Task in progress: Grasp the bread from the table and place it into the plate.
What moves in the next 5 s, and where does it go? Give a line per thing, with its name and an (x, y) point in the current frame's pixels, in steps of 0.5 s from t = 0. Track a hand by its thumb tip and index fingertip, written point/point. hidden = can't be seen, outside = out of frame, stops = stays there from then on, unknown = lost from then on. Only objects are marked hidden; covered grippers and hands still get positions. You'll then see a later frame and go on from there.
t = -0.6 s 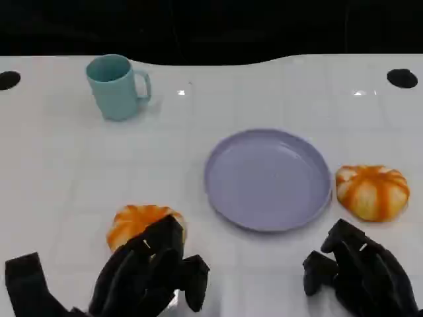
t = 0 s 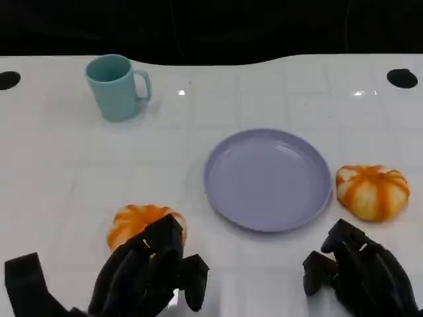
orange-striped ring bread: (147, 236) (147, 236) (147, 236) (147, 232) (146, 221) (146, 210) (172, 180) (243, 153) (268, 160) (267, 171) (265, 183)
left robot hand: (195, 308)/(176, 225) (176, 299)/(178, 214) (157, 289)/(179, 204) (148, 274)/(177, 196) (152, 254)/(170, 191) (156, 233)/(162, 187) (186, 198)/(184, 157) (252, 175)/(257, 130) (266, 185)/(286, 139) (249, 208)/(254, 157) (233, 232)/(223, 176)

